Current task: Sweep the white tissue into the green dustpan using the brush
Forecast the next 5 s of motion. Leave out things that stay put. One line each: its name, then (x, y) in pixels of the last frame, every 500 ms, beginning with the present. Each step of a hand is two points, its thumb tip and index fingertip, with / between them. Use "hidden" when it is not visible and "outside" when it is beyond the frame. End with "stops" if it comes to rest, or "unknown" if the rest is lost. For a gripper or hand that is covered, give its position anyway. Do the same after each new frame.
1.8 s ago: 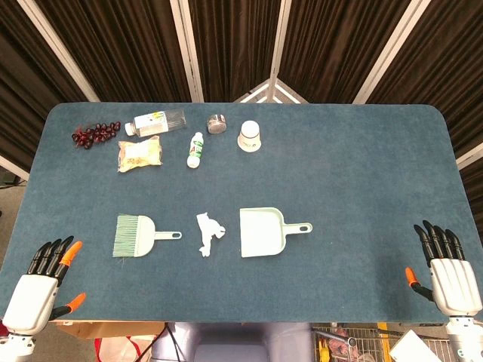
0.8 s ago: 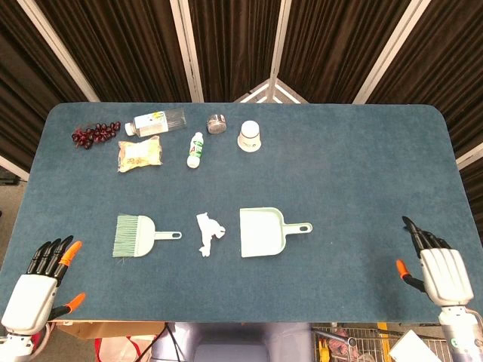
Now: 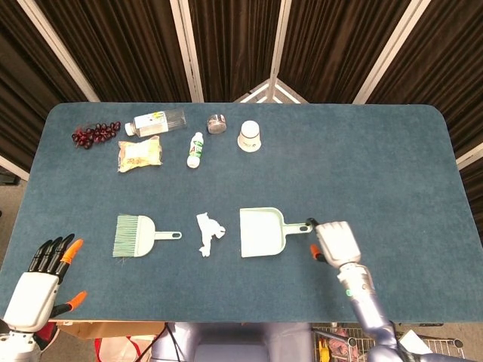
left robot hand: (85, 293)/(82, 241) (82, 293)/(78, 240) (82, 293)/(78, 240) (83, 292)/(80, 239) (87, 291)/(84, 238) (105, 274)/(107, 221) (135, 256)/(141, 217) (160, 246)/(166, 225) (159, 242)/(164, 224) (159, 242)/(163, 227) (161, 243)/(164, 230)
right robot hand: (312, 247)/(309, 221) (297, 236)/(294, 213) (303, 238)/(302, 219) (304, 236)/(302, 219) (303, 237)/(302, 220) (300, 237)/(299, 220) (297, 236)/(296, 219) stops

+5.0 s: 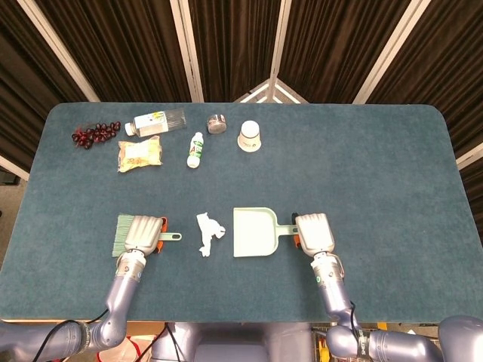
green hand brush: (143, 236) (146, 232) (157, 229) (167, 227) (169, 227) (167, 226) (167, 227) (171, 227) (183, 228) (186, 227) (198, 230)
left robot hand: (161, 243)/(164, 230) (163, 238)/(165, 225) (177, 233)/(180, 221) (187, 231)/(189, 219) (188, 229)/(190, 218) (186, 228)/(188, 217) (186, 229)/(188, 218) (187, 228)/(189, 218) (190, 225)/(194, 215) (192, 228)/(195, 217) (210, 228)/(213, 218)

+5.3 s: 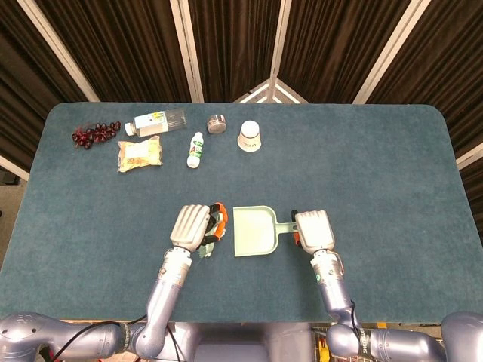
green hand brush: (207, 232) (226, 228) (236, 226) (235, 223) (227, 219) (202, 214) (186, 217) (164, 225) (163, 231) (174, 239) (174, 239)
crumpled white tissue: (214, 233) (239, 231) (256, 230) stops
left robot hand: (222, 228)/(225, 219) (237, 225)/(241, 215) (245, 222)/(249, 212) (243, 219)/(248, 210) (235, 215)/(240, 205) (211, 209)/(217, 200) (198, 218)/(203, 209) (177, 228)/(182, 218) (167, 237)/(179, 212) (162, 247)/(184, 196) (142, 265)/(156, 212)
right robot hand: (296, 234)/(294, 216) (298, 234)/(295, 217) (298, 234)/(296, 216) (299, 234)/(296, 216) (300, 235)/(296, 212) (301, 237)/(294, 201) (307, 238)/(302, 201) (311, 239)/(305, 202) (312, 240)/(307, 202) (313, 239)/(307, 201) (327, 247)/(320, 208)

